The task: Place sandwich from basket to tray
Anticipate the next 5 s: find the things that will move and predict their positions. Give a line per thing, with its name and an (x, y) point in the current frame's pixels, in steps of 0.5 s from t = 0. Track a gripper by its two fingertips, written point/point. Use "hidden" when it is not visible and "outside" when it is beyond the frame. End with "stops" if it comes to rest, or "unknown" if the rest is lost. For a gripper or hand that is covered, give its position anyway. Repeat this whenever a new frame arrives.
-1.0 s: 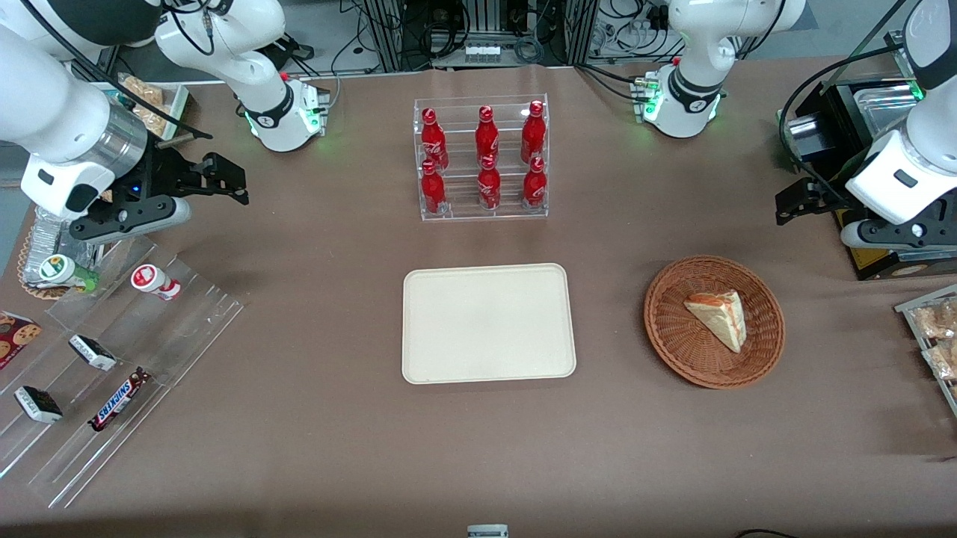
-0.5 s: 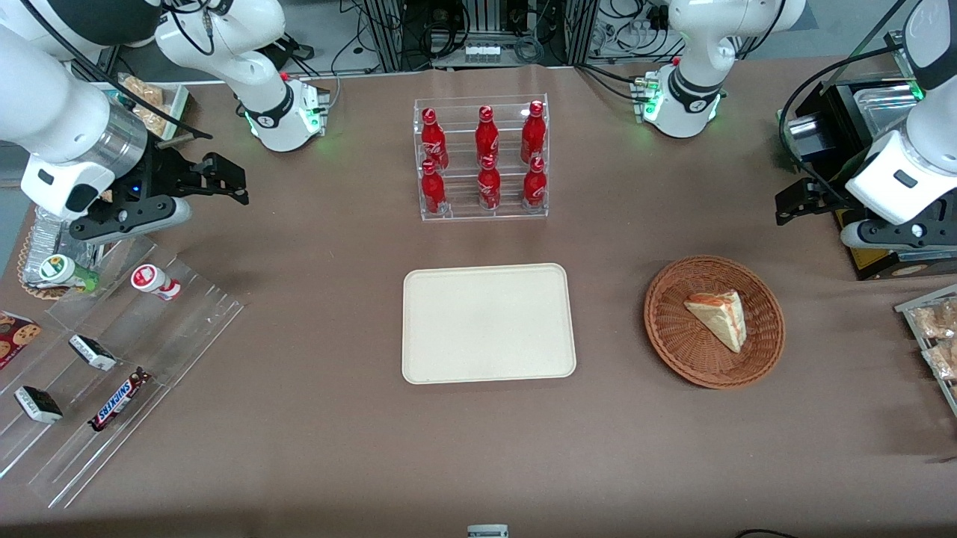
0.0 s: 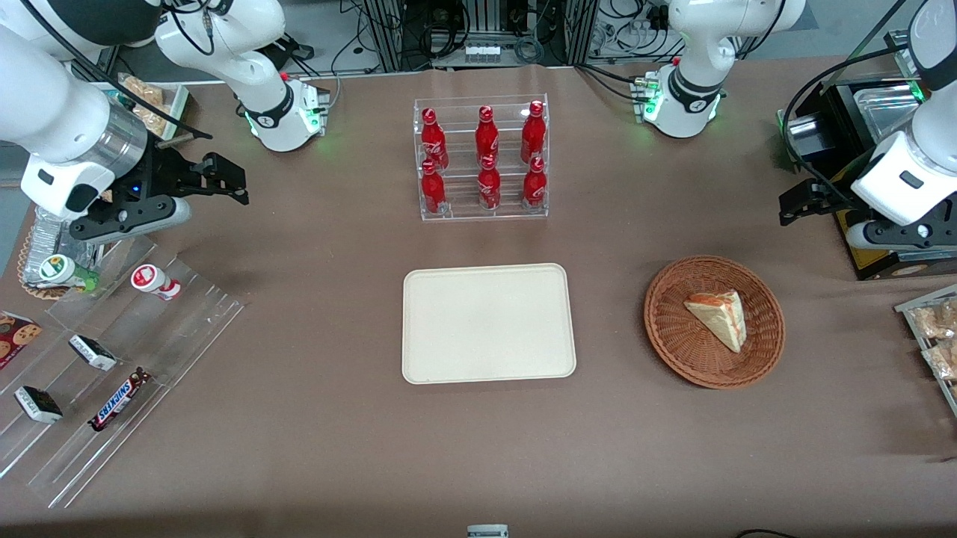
triangular sandwich: (719, 317) (719, 317) (719, 317) (719, 317) (719, 317) (681, 319) (622, 323) (563, 326) (515, 324) (486, 319) (483, 320)
gripper: (784, 220)/(845, 220) (767, 238)/(823, 238) (734, 277)/(783, 277) (728, 309)/(766, 294) (722, 322)/(745, 293) (725, 315)/(731, 305) (682, 322)/(687, 317) (566, 316)/(572, 313) (509, 311)/(515, 309) (485, 307)/(491, 306) (469, 313)/(500, 308)

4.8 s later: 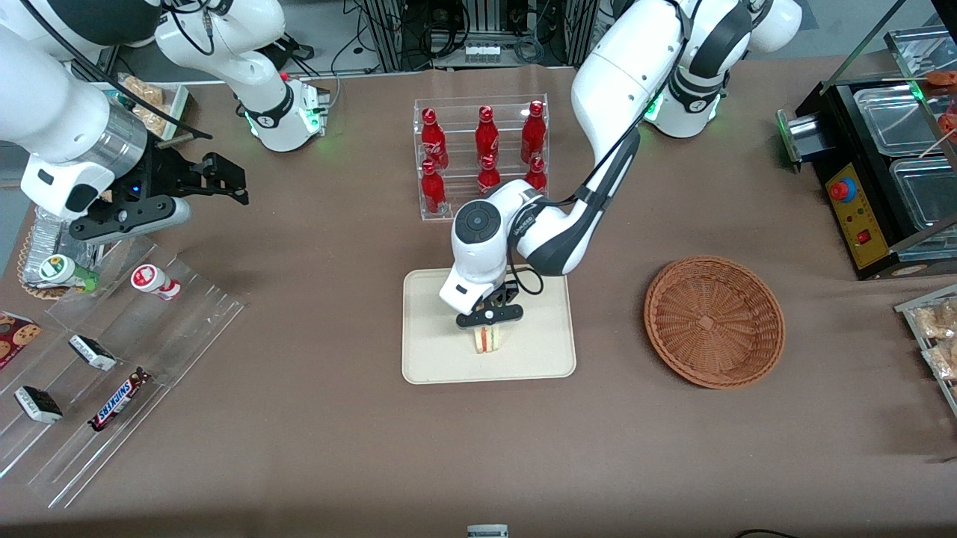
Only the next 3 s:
gripper: (476, 311)/(495, 308) (477, 305)/(521, 295) (551, 297)/(600, 281) (654, 291)/(705, 276) (762, 265)/(816, 254) (812, 216)/(873, 212) (794, 208)/(857, 208)

